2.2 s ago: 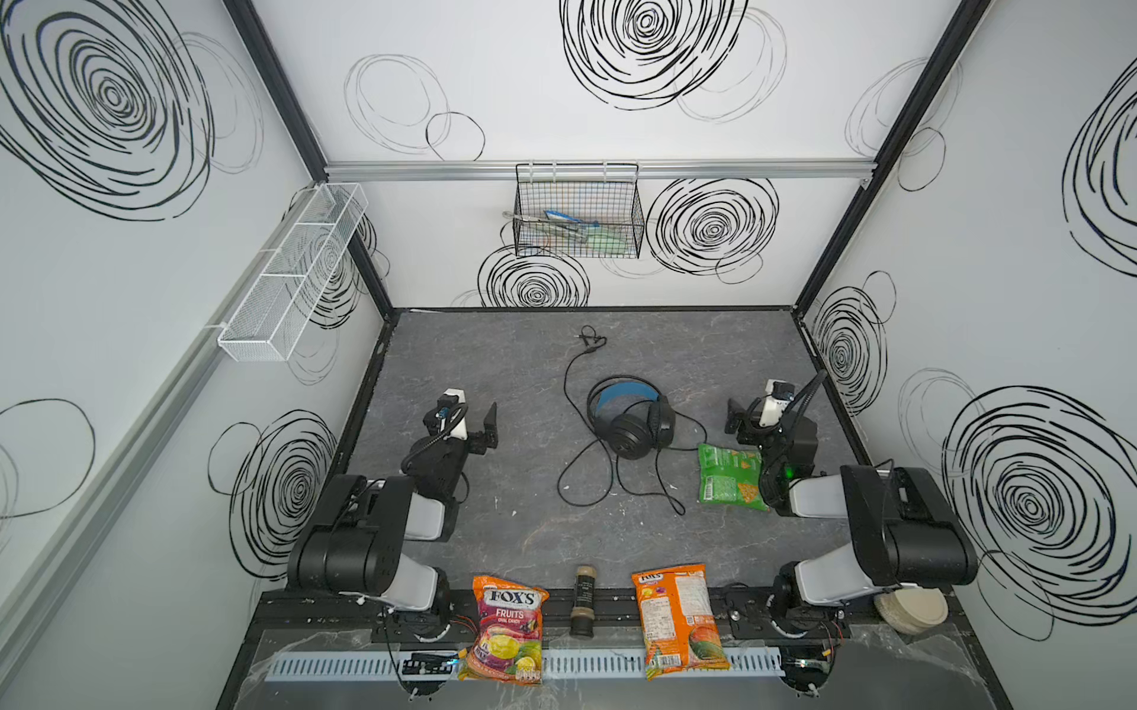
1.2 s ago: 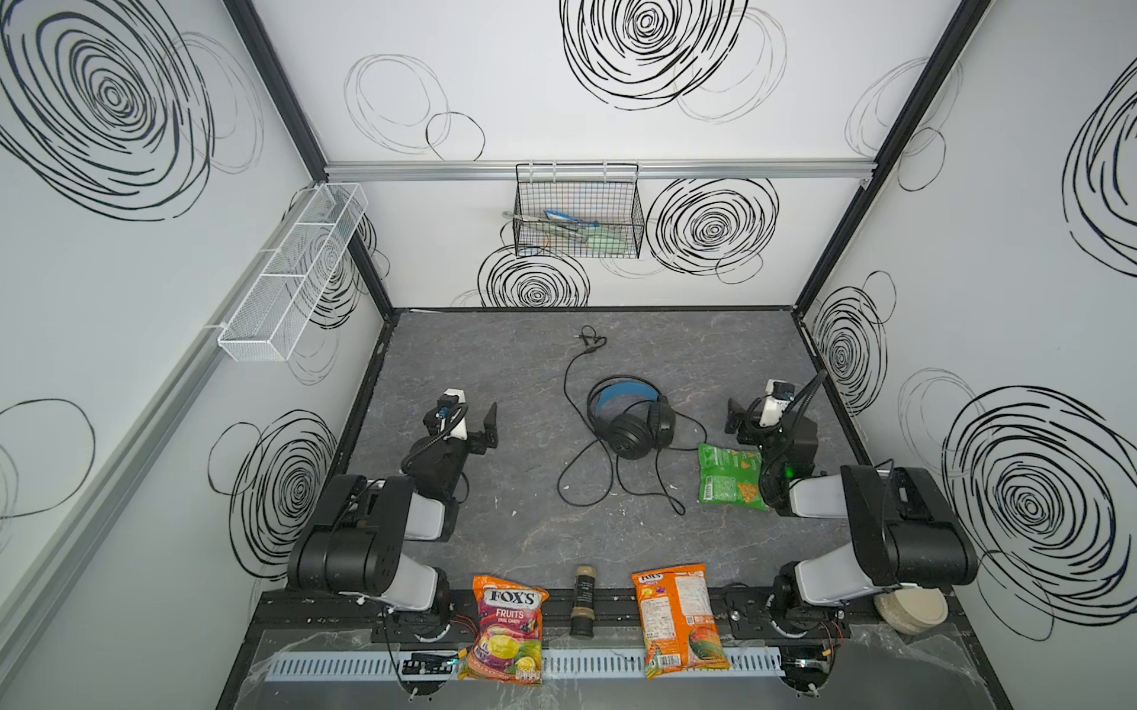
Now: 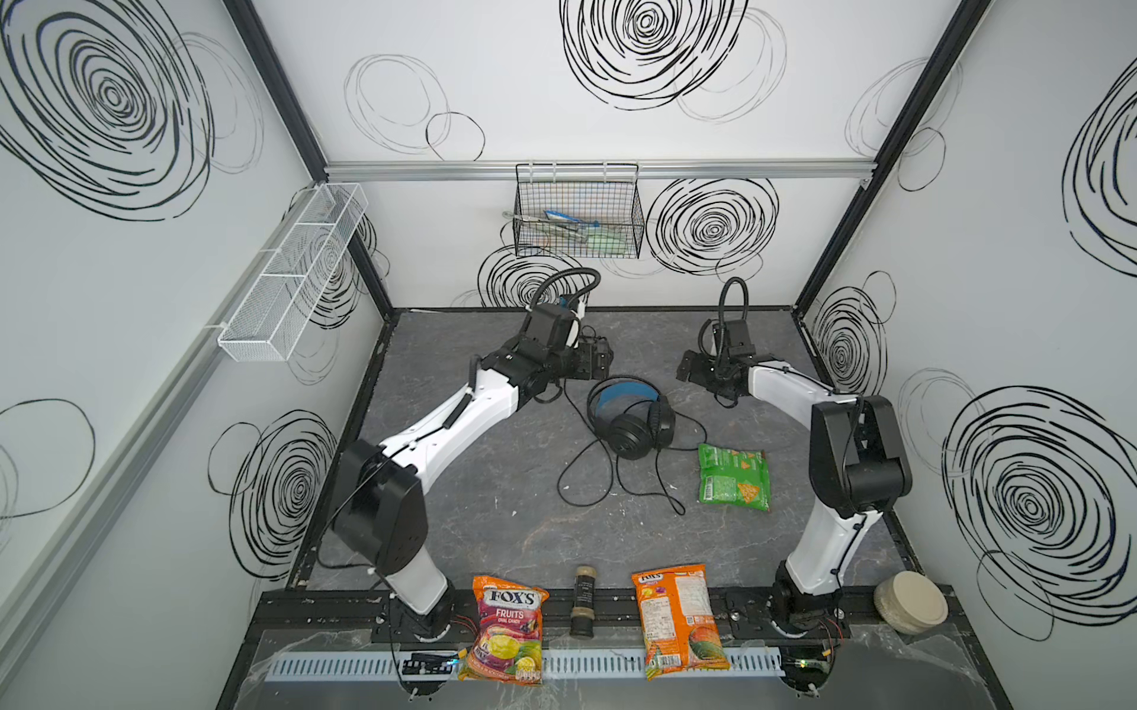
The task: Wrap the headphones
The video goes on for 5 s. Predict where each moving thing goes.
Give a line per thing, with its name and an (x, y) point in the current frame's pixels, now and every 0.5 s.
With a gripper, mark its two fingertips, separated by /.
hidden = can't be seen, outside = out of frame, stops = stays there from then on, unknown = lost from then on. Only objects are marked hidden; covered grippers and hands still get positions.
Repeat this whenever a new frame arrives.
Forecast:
black and blue wired headphones: (631, 417) (631, 417) (632, 417) (635, 417) (630, 406) (588, 369) (534, 329) (534, 307) (535, 300) (535, 294) (540, 275)
robot's left gripper: (571, 354)/(611, 356) (579, 392)/(617, 397) (589, 394)/(615, 399) (600, 396)/(610, 398) (596, 391)/(599, 392) (538, 360)/(541, 360) (469, 330)/(472, 328) (466, 314)/(469, 312) (473, 320)/(477, 318) (473, 312)/(476, 310) (481, 300)/(483, 297)
robot's right gripper: (682, 369)/(717, 383) (664, 381)/(699, 394) (659, 400)/(692, 410) (650, 406)/(683, 414) (650, 387)/(682, 394) (670, 342)/(699, 335) (636, 400)/(656, 375) (597, 411)/(615, 382) (600, 389)/(604, 383) (608, 380)/(620, 363) (596, 389)/(609, 366)

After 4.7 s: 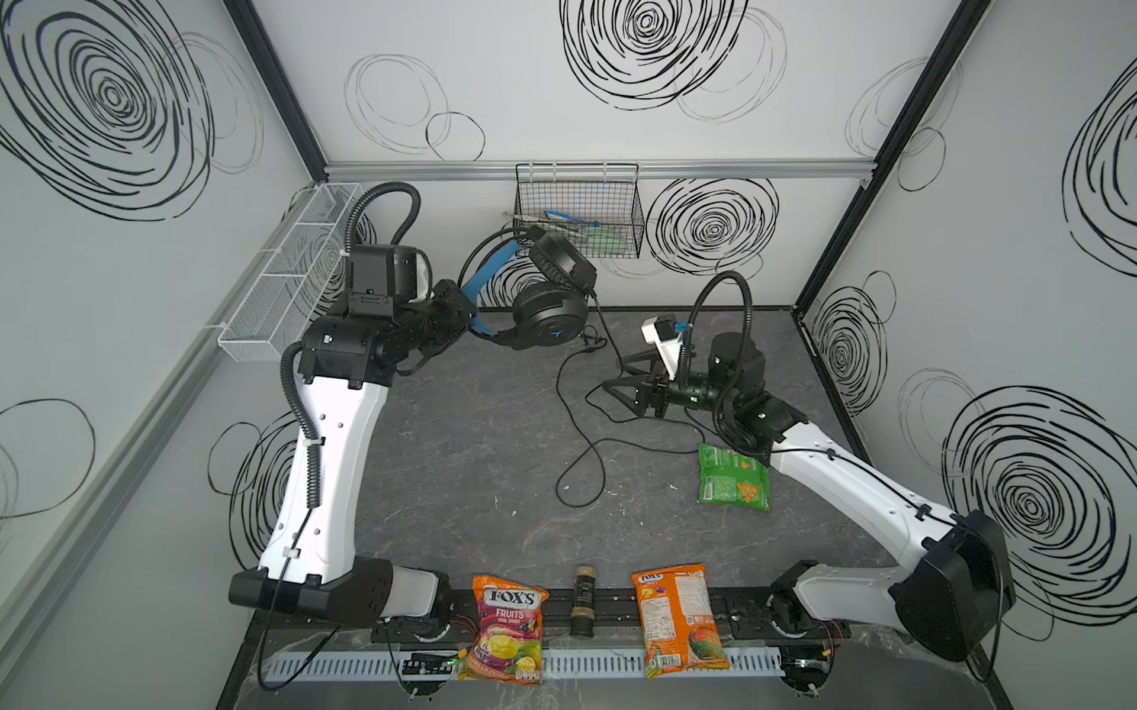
black and blue wired headphones: (535, 291) (544, 264) (541, 253) (536, 243) (516, 239) (497, 264) (502, 322) (546, 360) (581, 393) (587, 395) (568, 380)
robot's left gripper: (474, 312)/(477, 310) (488, 293)/(490, 290) (489, 282)/(491, 279) (485, 279)/(486, 276) (473, 273)/(475, 270) (435, 292)/(437, 288) (428, 341)/(432, 339) (476, 359)/(479, 358) (519, 368)/(523, 367) (526, 375)/(529, 375) (503, 364)/(507, 363)
robot's right gripper: (603, 385)/(616, 364) (595, 384)/(608, 363) (595, 380)/(607, 361) (593, 406)/(604, 391) (597, 412)/(601, 408) (661, 399)/(663, 398) (681, 321)/(683, 319) (574, 308)/(576, 305) (600, 300)/(602, 298) (598, 307)/(600, 305) (607, 277)/(609, 275)

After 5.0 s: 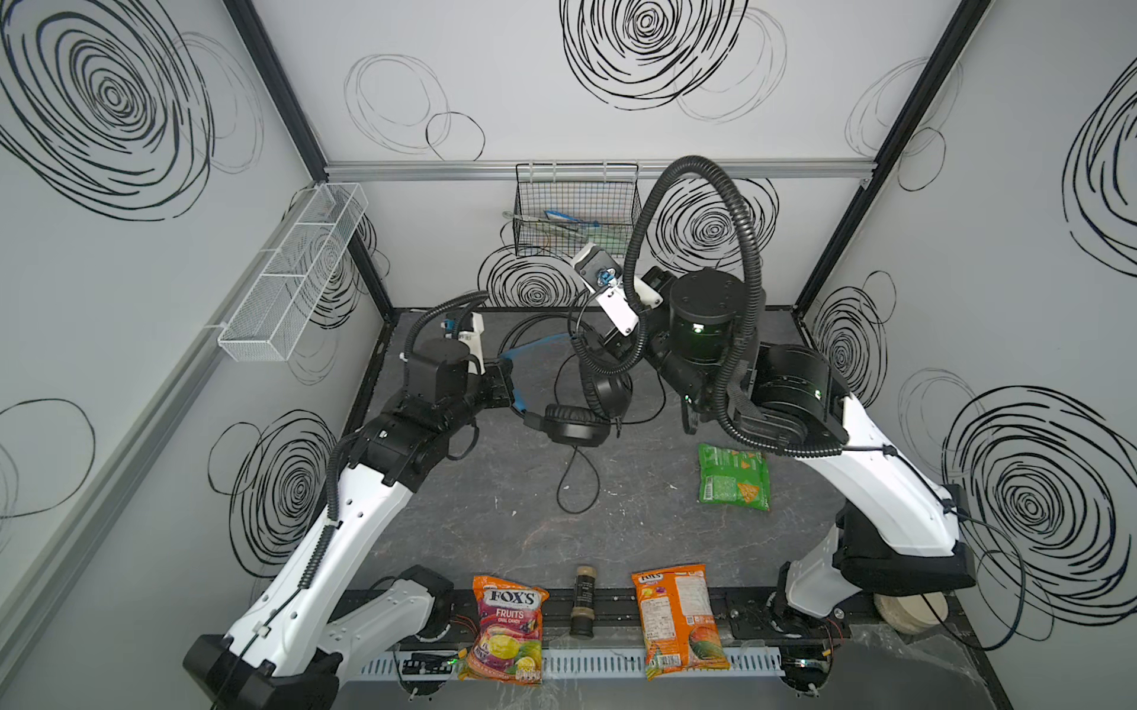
black and blue wired headphones: (572, 382) (517, 357) (495, 338) (570, 382) (588, 438) (601, 454) (616, 432) (615, 399) (581, 348) (521, 250) (502, 232)
robot's left gripper: (509, 365)/(512, 364) (453, 363)/(456, 361) (427, 351)/(430, 349) (509, 349)/(513, 349) (538, 375)/(541, 377) (547, 391)/(550, 392) (562, 385)/(565, 385) (565, 367)/(567, 366) (550, 317)/(550, 316) (486, 253)/(487, 251) (452, 268)/(453, 265)
robot's right gripper: (603, 280)/(605, 278) (691, 277)/(693, 275) (649, 374)/(653, 371) (618, 327)/(621, 322) (594, 324)/(596, 321) (629, 288)/(631, 285) (648, 284)/(650, 282) (648, 293)/(650, 291) (631, 305)/(633, 303) (640, 346)/(643, 344) (647, 386)/(666, 368)

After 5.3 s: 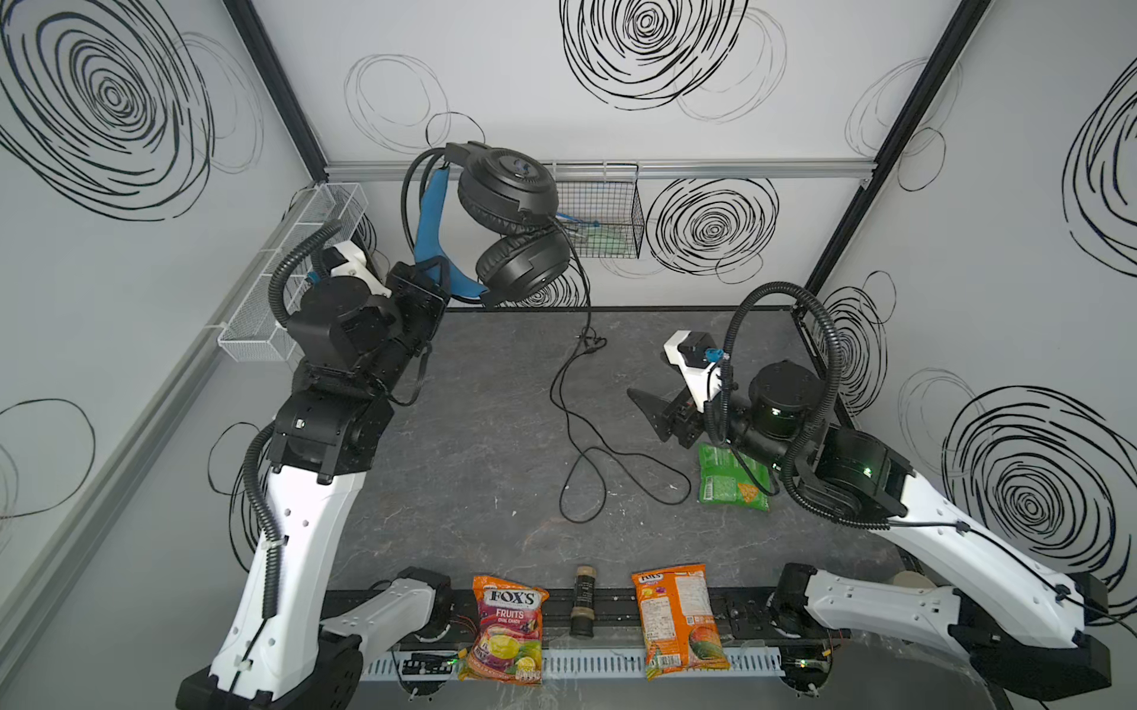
black and blue wired headphones: (492, 225) (498, 226) (497, 219) (498, 215) (485, 212) (454, 231) (466, 284) (521, 348) (575, 413) (602, 433) (612, 437)
robot's left gripper: (444, 264)/(445, 261) (448, 263)/(450, 260) (448, 257)/(450, 254) (451, 255)/(452, 252) (443, 254)/(444, 251) (400, 275)/(400, 272) (402, 321)/(404, 318) (454, 335)/(458, 334) (515, 369)/(519, 370) (539, 383)/(542, 384) (557, 391)/(560, 392)
robot's right gripper: (629, 389)/(661, 356) (591, 379)/(621, 340) (585, 360)/(611, 327) (571, 361)/(589, 335) (570, 365)/(574, 359) (592, 369)/(593, 368) (642, 357)/(644, 356) (613, 311)/(615, 309) (586, 300)/(587, 298) (612, 295)/(613, 294) (629, 307)/(631, 304)

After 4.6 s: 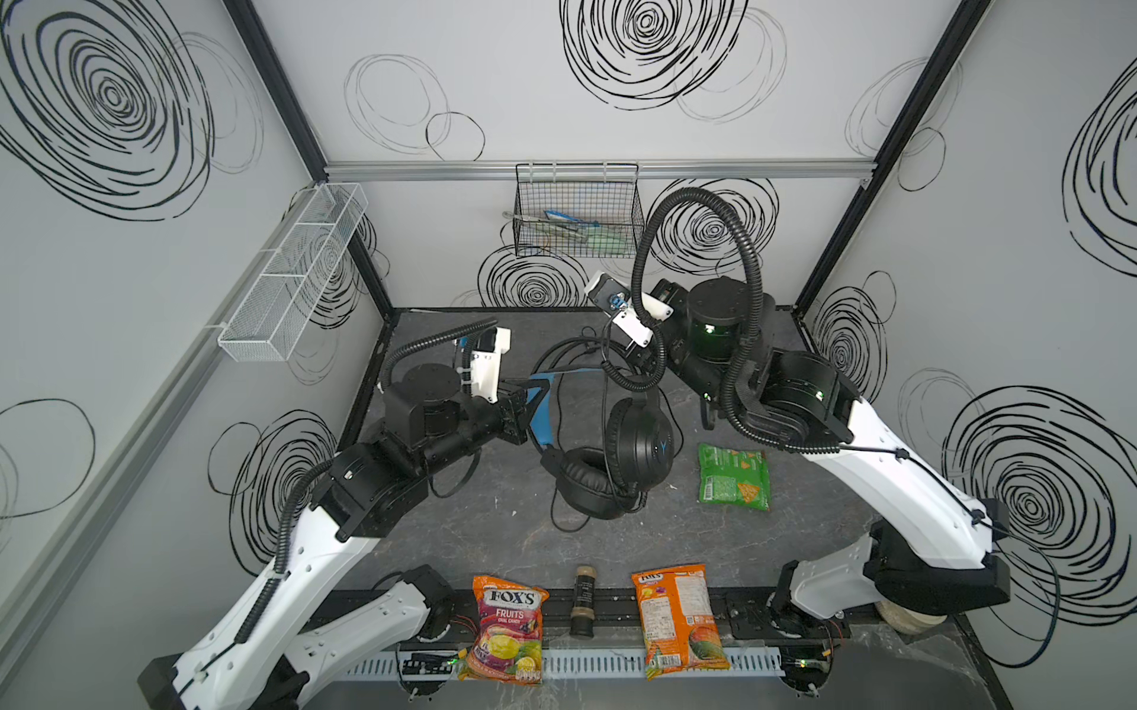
black and blue wired headphones: (606, 435) (614, 438) (619, 415) (621, 397) (616, 370) (608, 339) (613, 289) (615, 263) (592, 257) (584, 259) (592, 268)
robot's left gripper: (547, 385)/(550, 385) (558, 391)/(561, 391) (561, 369)/(563, 370) (554, 348)/(557, 348) (559, 315)/(561, 315) (556, 300)/(558, 299) (565, 275)/(566, 273) (561, 275)/(562, 272) (552, 282)/(554, 279) (519, 285)/(520, 282) (539, 289)/(541, 286)
robot's right gripper: (620, 293)/(621, 292) (633, 312)/(636, 309) (634, 312)/(636, 309) (635, 306)/(637, 304) (636, 304)/(643, 296) (620, 323)/(623, 319) (616, 327)/(619, 324) (608, 337)/(610, 336) (595, 353)/(597, 352) (590, 364)/(591, 362) (583, 370)/(585, 368)

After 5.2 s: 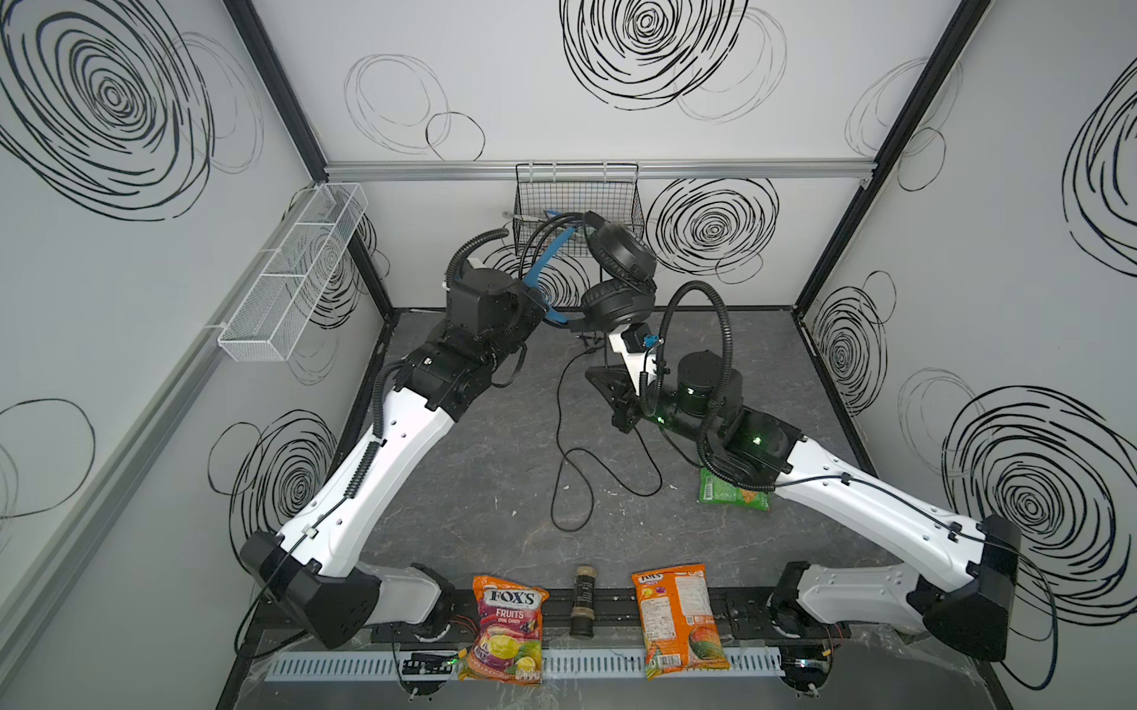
black and blue wired headphones: (595, 273) (590, 277) (590, 286) (590, 295) (582, 270) (583, 222) (584, 185) (572, 199) (556, 244) (574, 309) (581, 353)
robot's left gripper: (535, 294)/(537, 291) (518, 291)/(520, 289) (515, 299)/(519, 298) (512, 302)/(516, 300) (501, 270)/(505, 268) (502, 248)/(505, 245) (515, 217)/(516, 213) (501, 222)/(503, 218) (492, 255)/(495, 253) (530, 300)/(534, 300) (516, 319)/(520, 319)
robot's right gripper: (586, 375)/(587, 374) (584, 379)/(586, 378) (585, 383)/(587, 381) (591, 394)/(592, 392) (592, 394)/(594, 392) (611, 369)/(613, 368) (610, 351)/(612, 348) (593, 362)/(594, 361) (564, 414)/(565, 412) (583, 398)/(584, 396) (617, 376)/(618, 375)

